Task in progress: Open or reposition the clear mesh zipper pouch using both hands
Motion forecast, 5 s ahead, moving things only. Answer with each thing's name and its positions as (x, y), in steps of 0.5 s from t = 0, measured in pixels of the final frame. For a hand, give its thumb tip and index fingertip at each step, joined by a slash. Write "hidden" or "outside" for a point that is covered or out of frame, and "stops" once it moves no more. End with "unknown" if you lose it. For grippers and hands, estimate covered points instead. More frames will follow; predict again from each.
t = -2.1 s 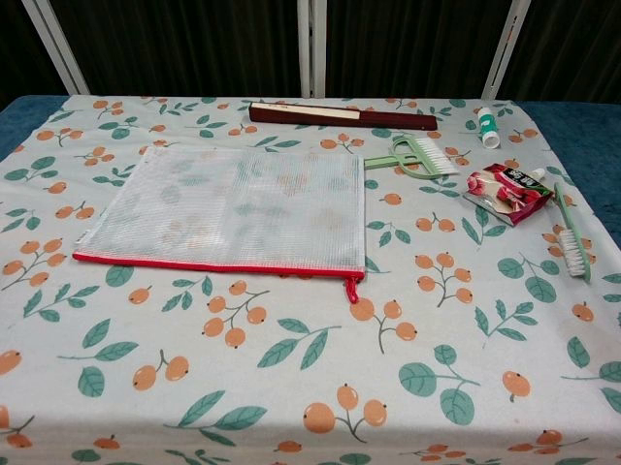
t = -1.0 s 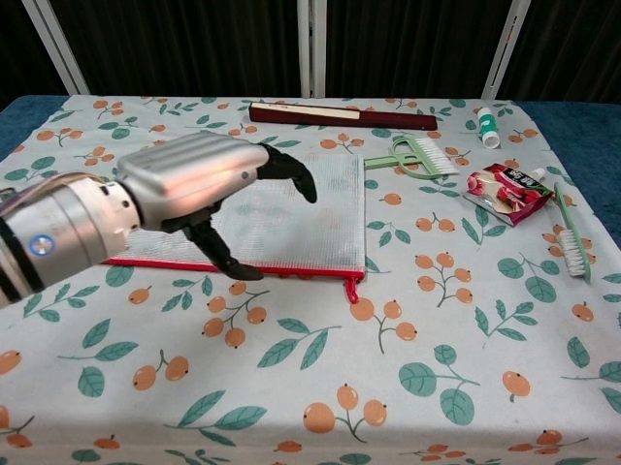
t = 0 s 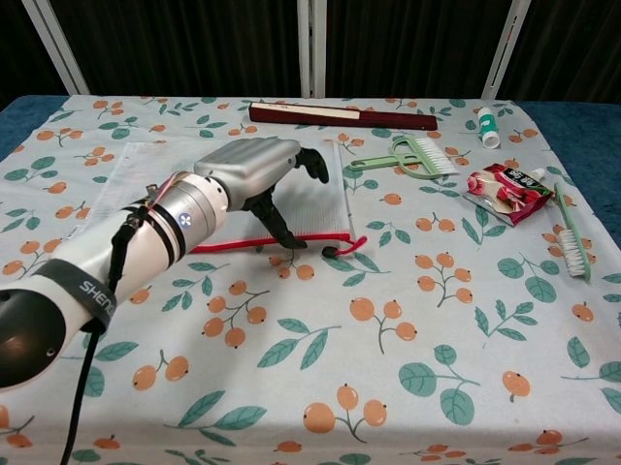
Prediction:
clear mesh pouch with red zipper: (219, 193) (195, 179) (190, 176) (190, 176) (190, 176) (190, 176) (188, 174) (180, 168) (171, 165) (165, 165) (158, 165)
left robot hand: (305, 246)/(325, 181) (280, 232)/(295, 180) (301, 233)/(311, 208) (310, 238)/(317, 221) (312, 239)/(318, 226) (314, 238)/(315, 227) (298, 218)/(295, 208) (263, 175)/(257, 165) (228, 142)/(219, 130) (196, 121)/(188, 107) (184, 111)/(174, 102)
right robot hand: outside outside outside outside outside outside outside outside outside (301, 138)/(261, 100) (245, 143)/(224, 123)

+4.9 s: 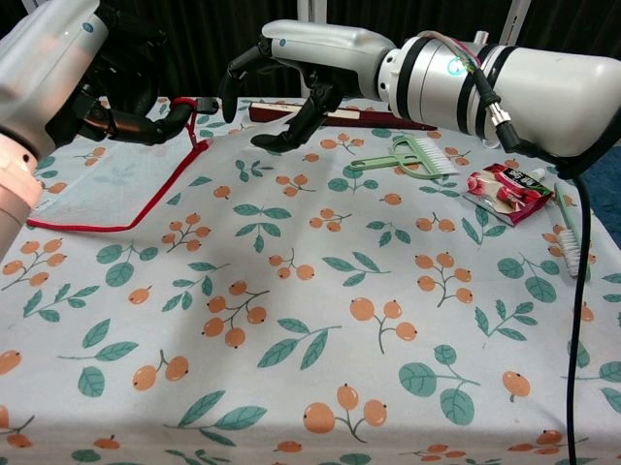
clear mesh pouch with red zipper: (158, 165) (156, 165) (153, 161) (169, 148) (202, 135) (228, 114) (272, 94) (310, 93) (337, 90) (346, 112) (325, 231)
left robot hand: (185, 111)/(176, 103) (179, 108)/(169, 100) (161, 108)/(150, 99) (146, 137)/(137, 120) (160, 138)/(149, 127) (167, 166)/(156, 156) (171, 208)/(161, 200) (168, 226)/(159, 217) (152, 227)/(145, 219) (134, 215)/(125, 206) (54, 176)/(37, 118)
right robot hand: (252, 140)/(229, 120) (218, 154)/(204, 137) (192, 132)/(189, 123) (185, 89)/(182, 78) (192, 48)/(191, 36) (211, 16)/(208, 5) (254, 0)/(250, 0) outside outside (361, 0)/(354, 0) (351, 199)/(344, 190)

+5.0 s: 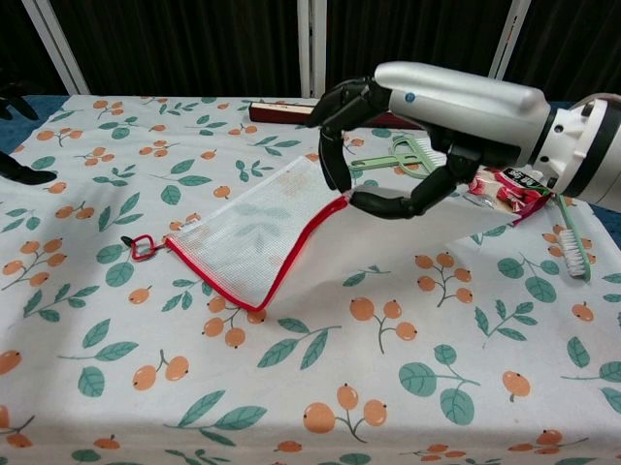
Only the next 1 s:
clear mesh pouch with red zipper: (325, 231) (335, 247) (340, 275)
right robot hand: (351, 199)/(344, 190) (441, 249)/(404, 210) outside

